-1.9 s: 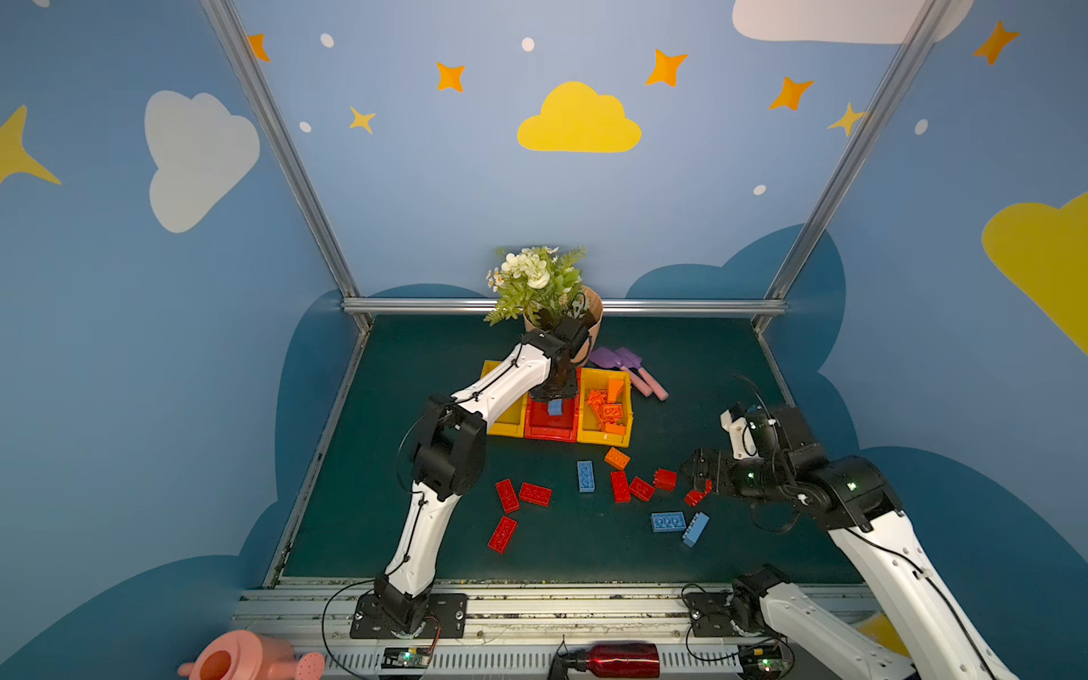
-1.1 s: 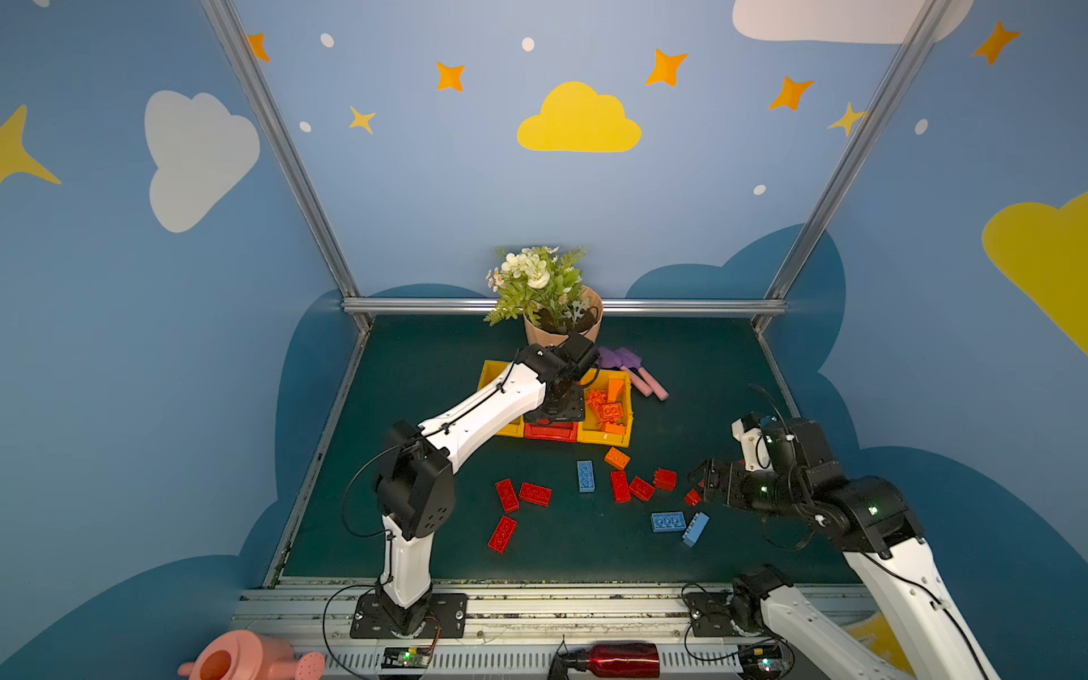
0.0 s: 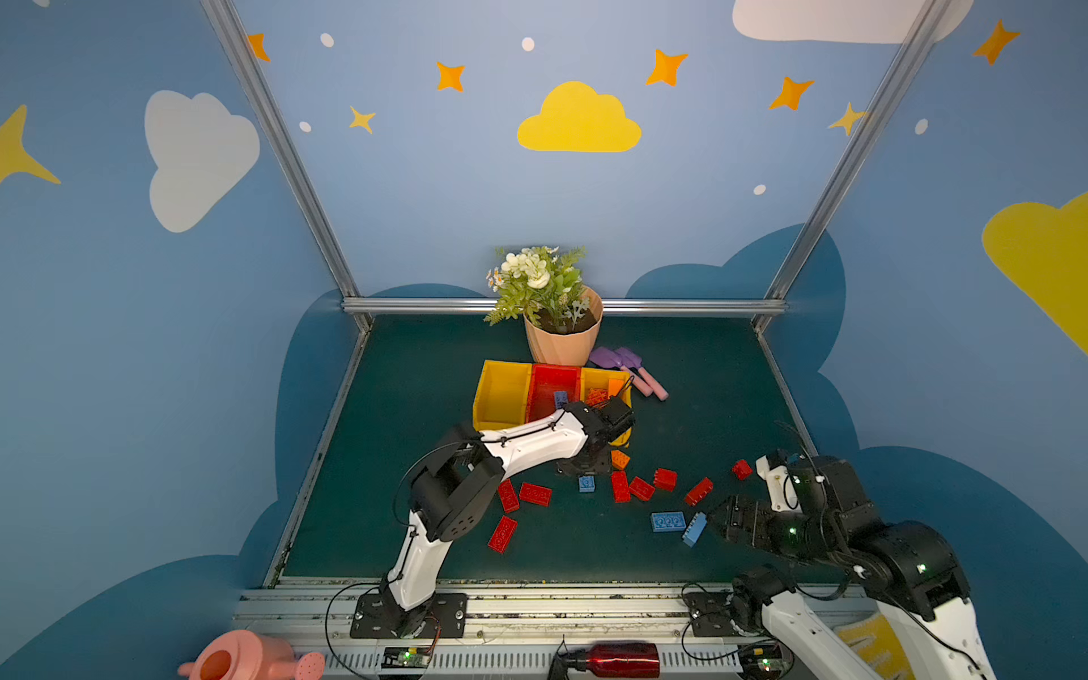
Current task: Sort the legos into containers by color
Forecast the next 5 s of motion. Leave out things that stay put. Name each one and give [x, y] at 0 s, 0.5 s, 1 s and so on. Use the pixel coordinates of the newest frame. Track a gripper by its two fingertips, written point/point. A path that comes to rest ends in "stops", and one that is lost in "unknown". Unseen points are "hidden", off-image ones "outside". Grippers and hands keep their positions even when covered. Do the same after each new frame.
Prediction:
blue lego brick: [585, 476] [579, 478] [563, 454] [542, 403] stops
blue lego brick: [668, 522] [668, 522] [668, 522] [668, 522] [668, 522] [668, 522] [668, 522] [668, 522] [655, 516] [613, 465] [569, 409]
left gripper: [569, 473]/[602, 473] [569, 474]/[591, 474] [553, 450]/[573, 450] [532, 399]/[554, 399] [529, 391]/[563, 389] [526, 391]/[559, 384] [484, 416]/[506, 404] [477, 430]/[496, 418] [472, 442]/[492, 430] [467, 450]/[486, 439] [459, 457]/[477, 446]
right gripper: [711, 515]/[726, 535] [712, 509]/[726, 529] [710, 496]/[722, 517] [701, 481]/[710, 501] [693, 478]/[698, 499] [666, 487]/[666, 509] [654, 492]/[660, 512] [653, 500]/[662, 521] [651, 504]/[656, 521] [608, 454]/[612, 470] [564, 397]/[569, 413]

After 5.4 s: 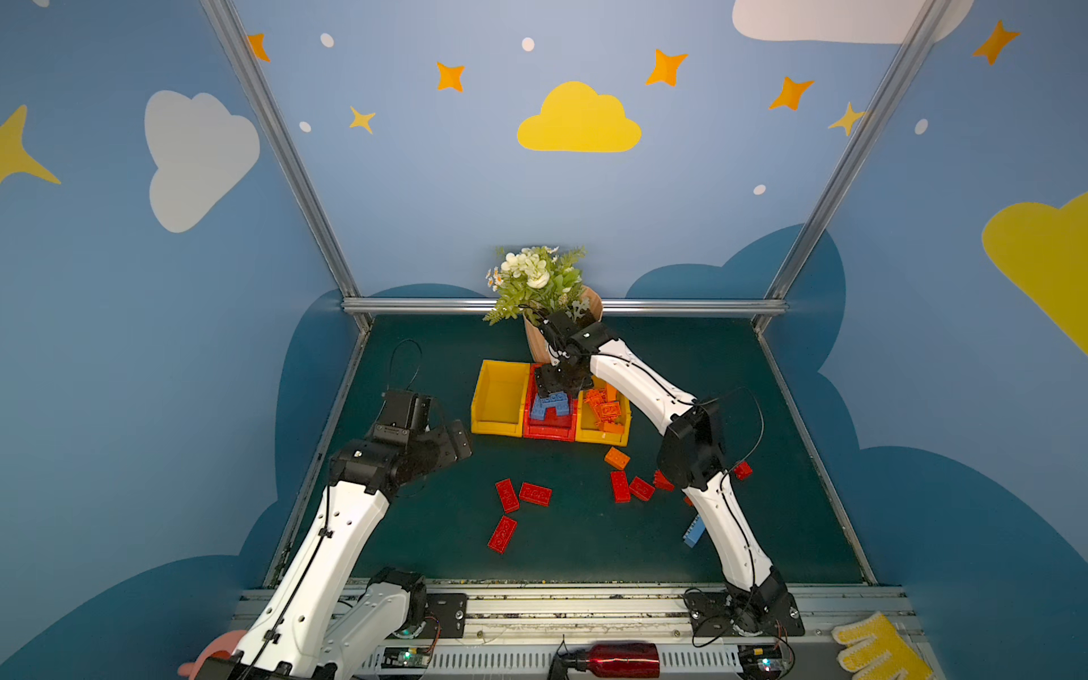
blue lego brick: [695, 529] [695, 529] [695, 529] [695, 529] [695, 530] [697, 534] [675, 474] [585, 401] [544, 404] [542, 413] [544, 413]
left gripper: [452, 461]/[469, 450] [468, 455]/[490, 442] [495, 453]/[519, 441] [530, 454]/[555, 444] [541, 449]/[566, 445] [532, 447]/[558, 442] [515, 444]/[537, 435] [486, 452]/[508, 441] [467, 458]/[487, 448] [475, 452]/[497, 438] [480, 449]/[503, 435]
right gripper: [547, 386]/[556, 398] [585, 414]/[594, 433] [626, 454]/[639, 475] [668, 501]/[690, 522] [685, 524]/[709, 539] [687, 527]/[709, 539] [666, 467]/[687, 481] [578, 393]/[599, 403] [546, 389]/[567, 398] [578, 404]/[598, 418] [588, 420]/[608, 434]

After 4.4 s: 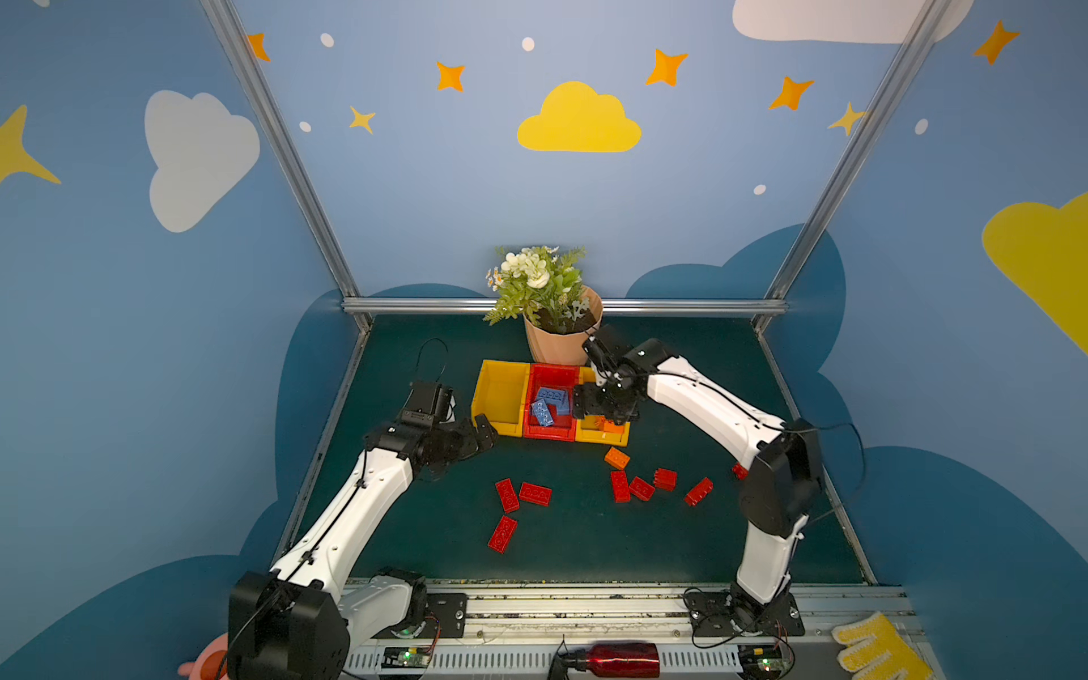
orange lego brick: [617, 459] [616, 459] [615, 459] [614, 459] [612, 448] [608, 427] [602, 397] [605, 408] stops
left gripper: [474, 452]/[496, 439] [479, 449]/[502, 436] [484, 447]/[508, 433] [490, 444]/[513, 430] [490, 444]/[513, 430] [490, 443]/[513, 430] [487, 444]/[510, 430] [482, 456]/[505, 442] [486, 475]/[512, 462] [490, 494]/[519, 481] [492, 505]/[521, 494]
right gripper: [576, 401]/[597, 415] [586, 417]/[606, 431] [596, 433]/[615, 447] [605, 449]/[624, 462] [603, 438]/[623, 451] [600, 419]/[620, 430] [592, 381]/[614, 391] [594, 376]/[621, 391] [623, 405]/[643, 423] [652, 433]/[664, 455] [671, 450]/[678, 474]

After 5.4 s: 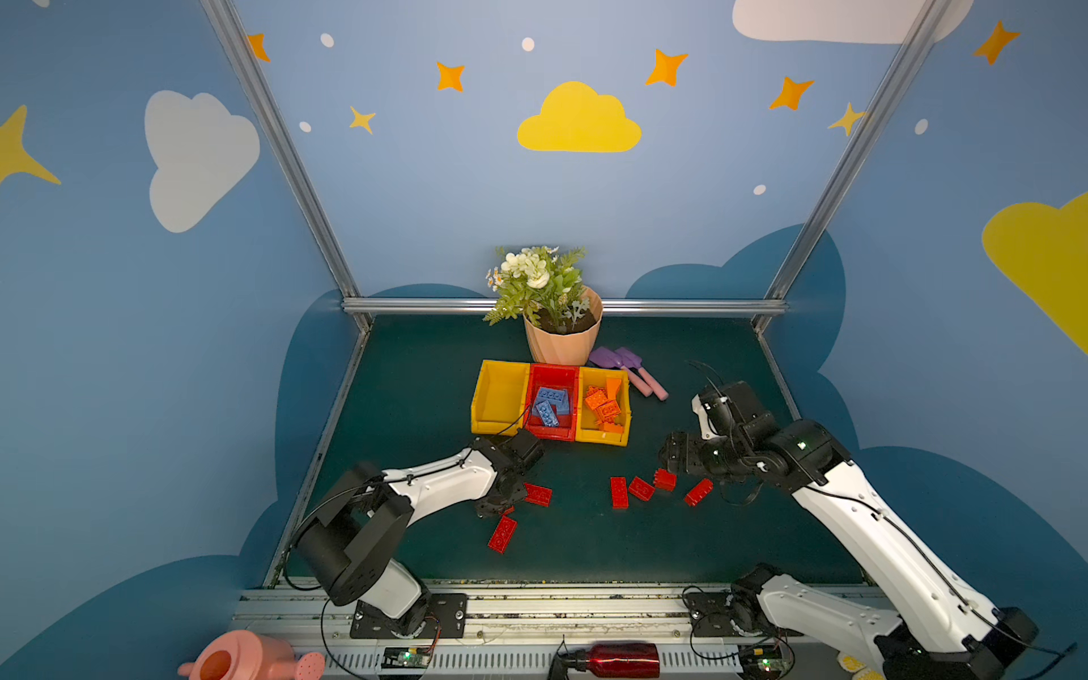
red lego brick: [503, 500] [500, 473] [496, 394] [501, 401] [501, 401] [501, 401] [501, 401] hidden [501, 401] stops
red lego brick: [501, 534] [501, 534] [501, 534] [501, 534] [501, 534] [501, 534] [498, 537] [498, 465] [500, 398] [501, 389] [501, 389]
left gripper: [493, 507]/[515, 500] [490, 476]/[512, 471] [486, 399]/[508, 393] [481, 394]/[517, 386] [486, 468]/[515, 462] [491, 542]/[513, 539] [488, 541]/[510, 542] [488, 466]/[510, 467] [488, 398]/[511, 397] [487, 397]/[519, 391] [504, 452]/[532, 445]
right gripper: [666, 447]/[673, 471] [658, 433]/[665, 456] [653, 432]/[661, 454] [653, 430]/[662, 452] [636, 432]/[648, 453] [619, 433]/[634, 454] [637, 445]/[651, 466] [641, 446]/[654, 467] [619, 429]/[634, 448] [615, 417]/[631, 434] [615, 426]/[631, 444]

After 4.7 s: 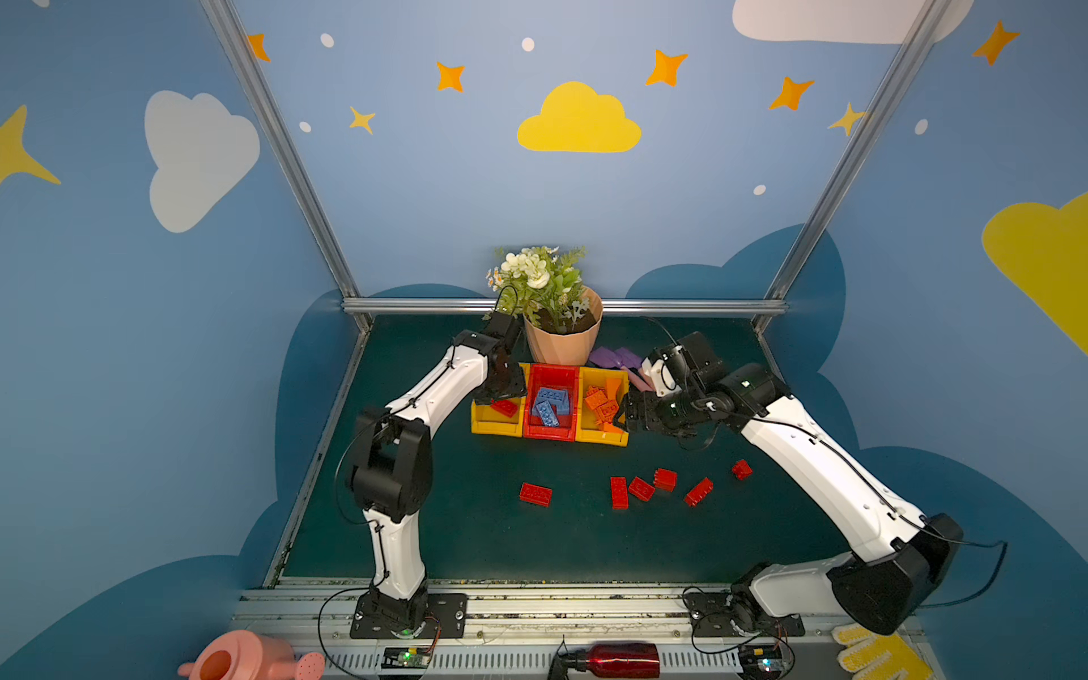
red lego brick: [536, 495] [536, 495] [536, 495] hidden hidden [496, 393] [498, 397] [500, 403] stops
left gripper: [486, 399]/[522, 393] [513, 478]/[537, 471] [525, 495]/[552, 495] [525, 497]/[547, 499] [517, 477]/[537, 478] [490, 405]/[513, 406] [510, 414]/[536, 415] [541, 443]/[571, 445] [573, 473]/[605, 474] [600, 490]/[632, 493] [609, 493]/[631, 496]
right gripper: [615, 413]/[631, 430] [615, 432]/[631, 450] [641, 461]/[656, 481] [652, 468]/[666, 490] [650, 465]/[663, 486] [625, 442]/[639, 461] [633, 448]/[646, 467] [649, 461]/[661, 482] [665, 474]/[677, 496] [686, 488]/[698, 512] [697, 498]/[709, 522]

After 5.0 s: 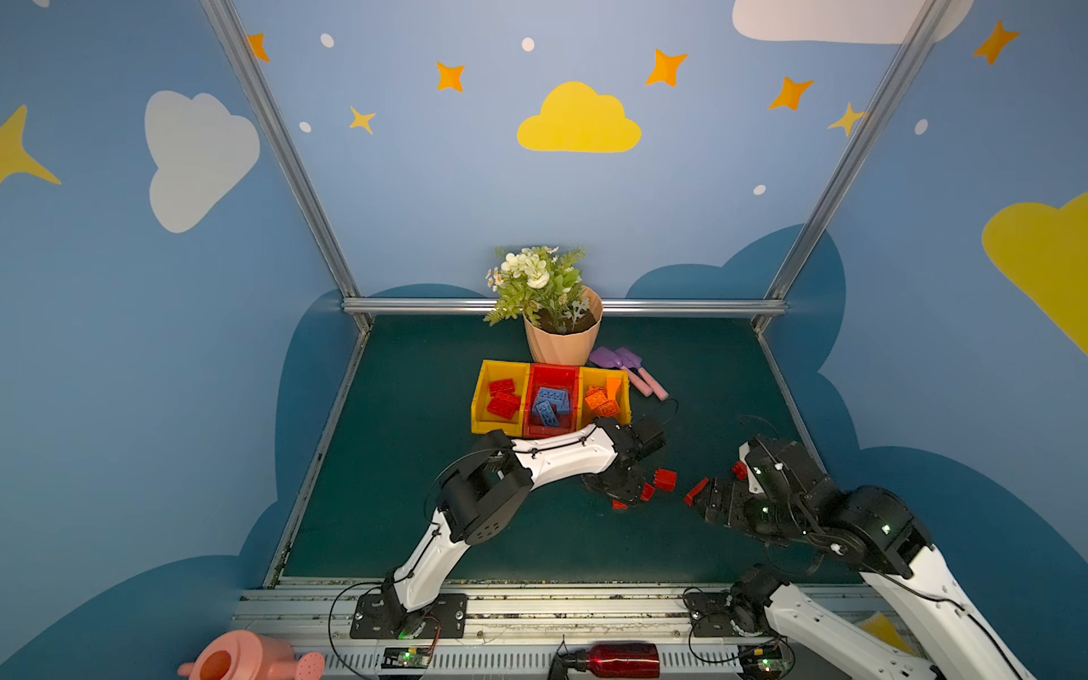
red lego brick: [619, 493] [605, 486] [580, 464] [513, 403] [497, 396] stops
left gripper: [609, 493]/[631, 496] [594, 482]/[617, 485] [571, 460]/[592, 464] [504, 398]/[525, 401] [485, 386]/[510, 387] [479, 394]/[514, 393] [476, 436]/[498, 426] [470, 464]/[489, 454] stops
right gripper: [697, 498]/[709, 522] [694, 495]/[706, 519] [680, 476]/[690, 499] [659, 451]/[668, 474] [648, 446]/[659, 467] [634, 452]/[648, 470] [625, 467]/[640, 484] [622, 477]/[642, 494] stops

